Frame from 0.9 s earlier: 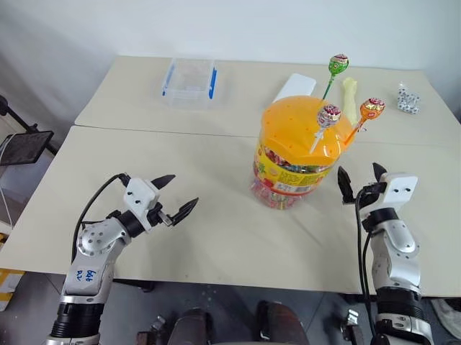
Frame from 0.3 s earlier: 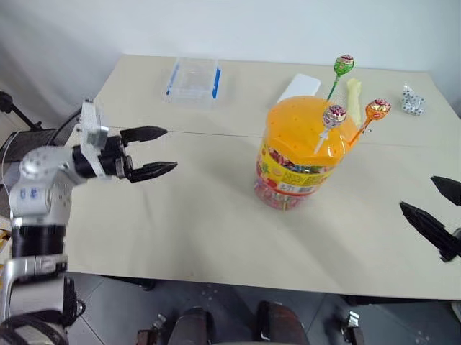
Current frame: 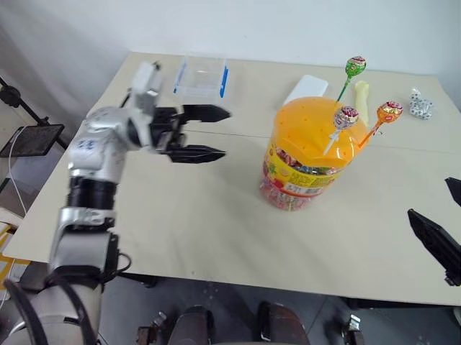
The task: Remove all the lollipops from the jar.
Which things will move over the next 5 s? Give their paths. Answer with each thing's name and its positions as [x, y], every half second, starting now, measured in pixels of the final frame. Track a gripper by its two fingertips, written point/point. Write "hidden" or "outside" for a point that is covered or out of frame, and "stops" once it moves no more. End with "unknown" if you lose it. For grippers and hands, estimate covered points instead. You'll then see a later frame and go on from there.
purple lollipop: [341, 127] [337, 126] [341, 127] [313, 56] [221, 106] [133, 192] [125, 202] [125, 202] hidden hidden hidden
orange lollipop: [384, 120] [377, 118] [382, 119] [378, 120] [384, 122] [383, 122] [371, 119] [371, 119] [375, 119] [375, 119] [436, 128]
green lollipop: [352, 74] [347, 72] [350, 73] [350, 74] [356, 75] [354, 75] [343, 73] [343, 72] [346, 73] [347, 73] [351, 73]
left gripper: [231, 115]/[226, 153] [326, 114]/[320, 152] [335, 130]/[336, 155] [319, 70]/[321, 80] [228, 119]/[230, 121] [131, 198]/[136, 201] [102, 198]/[122, 210] [153, 134]/[161, 167] [217, 147]/[218, 186] [219, 129]/[230, 165] [219, 115]/[230, 153]
right gripper: [408, 210]/[444, 179] [409, 231]/[447, 197] [412, 224]/[453, 190] [405, 213]/[443, 177] [373, 223]/[399, 180] [334, 252]/[343, 200] [337, 245]/[349, 196] [361, 144]/[388, 123] [340, 142]/[362, 117] [349, 129]/[357, 121] [428, 120]/[431, 117]

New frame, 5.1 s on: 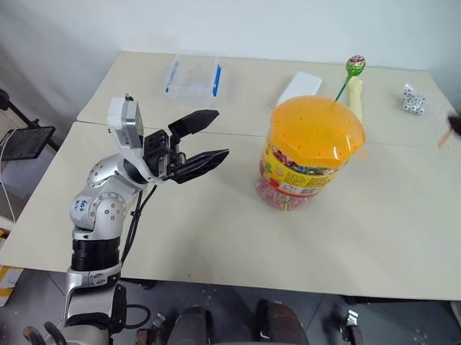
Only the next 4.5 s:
orange lollipop: [452, 131] [412, 219] [368, 208] [368, 217] [371, 217] [367, 215] [370, 216] [373, 218] [370, 216] [370, 216]
green lollipop: [352, 73] [338, 71] [337, 71] [346, 71] [351, 72] [344, 70] [352, 73] [425, 14] [423, 179] [411, 217]
left gripper: [219, 112]/[229, 151] [232, 147]/[230, 190] [214, 117]/[221, 148] [210, 114]/[220, 139] [213, 112]/[225, 137] [215, 110]/[227, 135] [214, 109]/[225, 135] [224, 124]/[230, 160] [239, 165]/[235, 206] [242, 183]/[235, 222]
right gripper: [447, 119]/[450, 116] [415, 203]/[423, 196] [402, 140]/[419, 123] [339, 106]/[353, 92] [330, 103]/[344, 90] [328, 92]/[344, 83] [328, 81]/[332, 78] [413, 5]/[416, 1] [408, 184]/[412, 181] [401, 222]/[405, 219]

